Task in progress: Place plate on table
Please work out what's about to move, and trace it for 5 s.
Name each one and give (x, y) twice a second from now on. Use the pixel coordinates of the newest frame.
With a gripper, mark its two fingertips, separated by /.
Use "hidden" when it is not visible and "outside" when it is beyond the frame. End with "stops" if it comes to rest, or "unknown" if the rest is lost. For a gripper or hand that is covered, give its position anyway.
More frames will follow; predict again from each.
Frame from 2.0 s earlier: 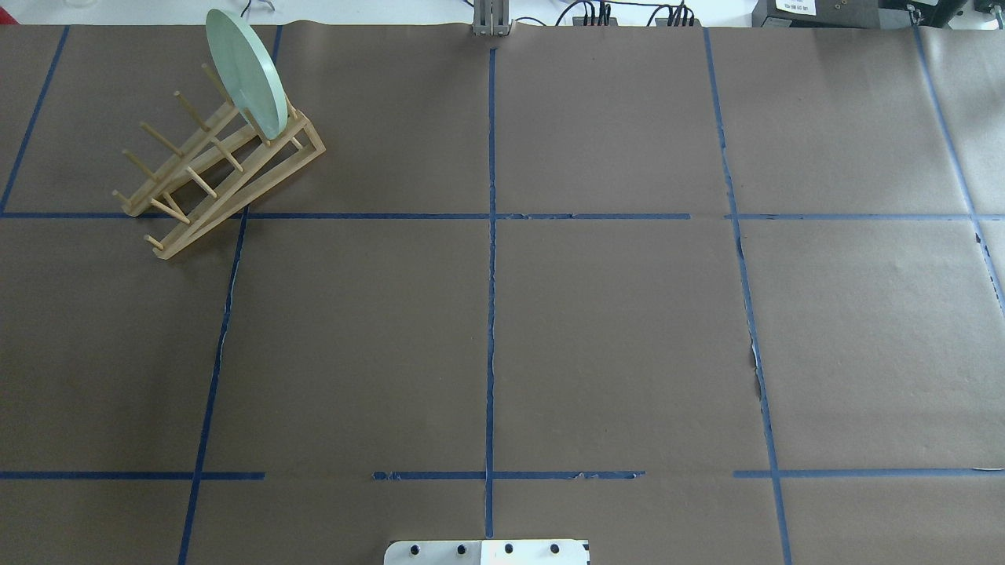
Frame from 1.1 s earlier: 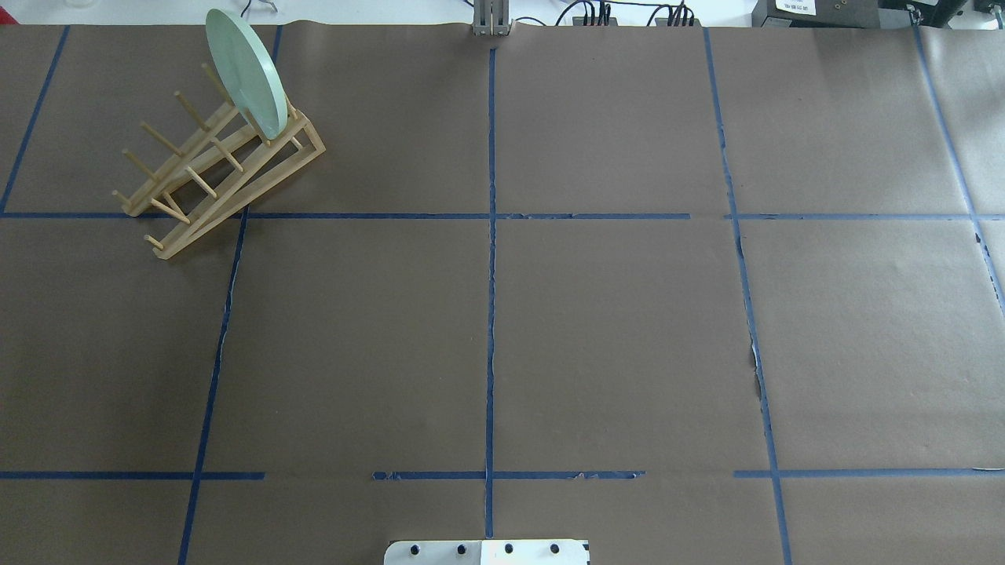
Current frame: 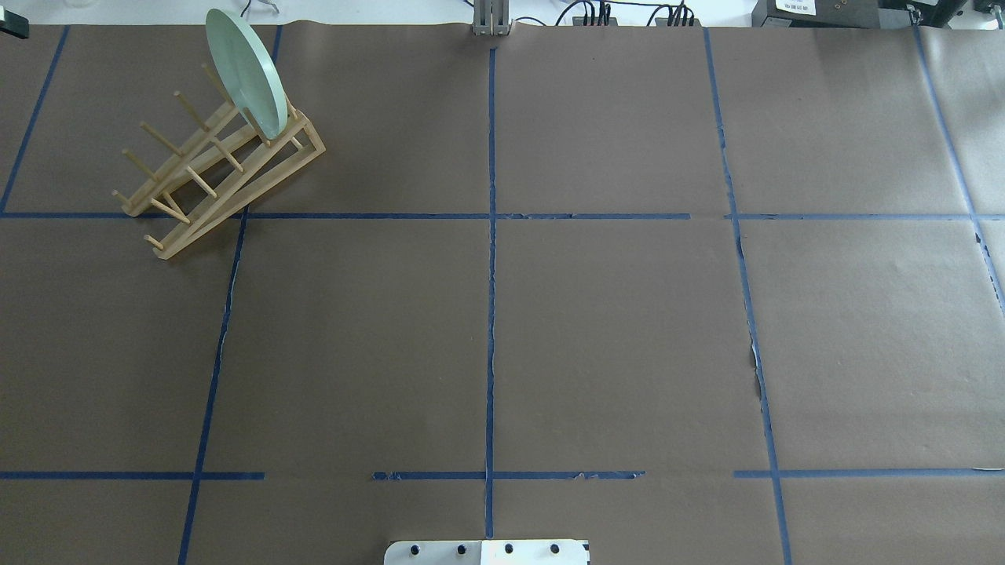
robot's left gripper: outside/(25, 35) (72, 71)/(106, 35) (170, 63)/(194, 9) (217, 59)/outside (228, 59)/(239, 1) (239, 54)/(249, 8) (248, 32)/(248, 29) (244, 25)/(244, 24) (233, 30)/(234, 28) (228, 29)/(228, 27) (218, 20)/(217, 18)

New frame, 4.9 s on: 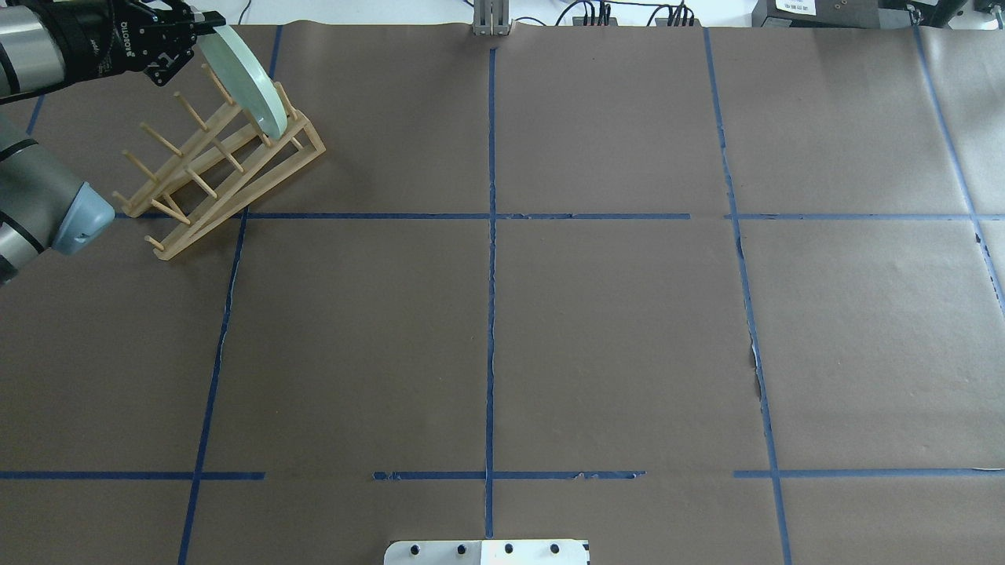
pale green plate: (239, 74) (221, 48) (205, 27) (204, 18) (227, 32) (289, 70) (338, 147) (348, 230) (334, 256) (345, 277) (360, 294)
robot's left gripper: (220, 22)/(220, 20) outside outside outside outside outside (373, 85)/(375, 84) (405, 227)/(406, 227) (389, 277)/(391, 277) (372, 284)/(403, 293) (359, 278)/(424, 296)

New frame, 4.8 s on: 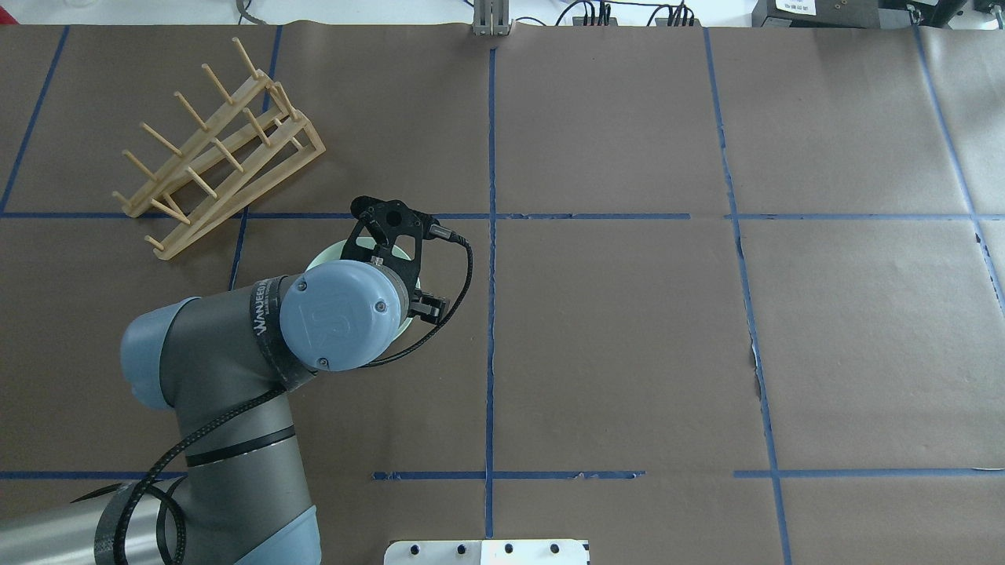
robot's left gripper: (359, 281)/(417, 298) (355, 262)/(422, 280) (270, 158)/(341, 173) (78, 63)/(152, 85) outside outside outside outside stops

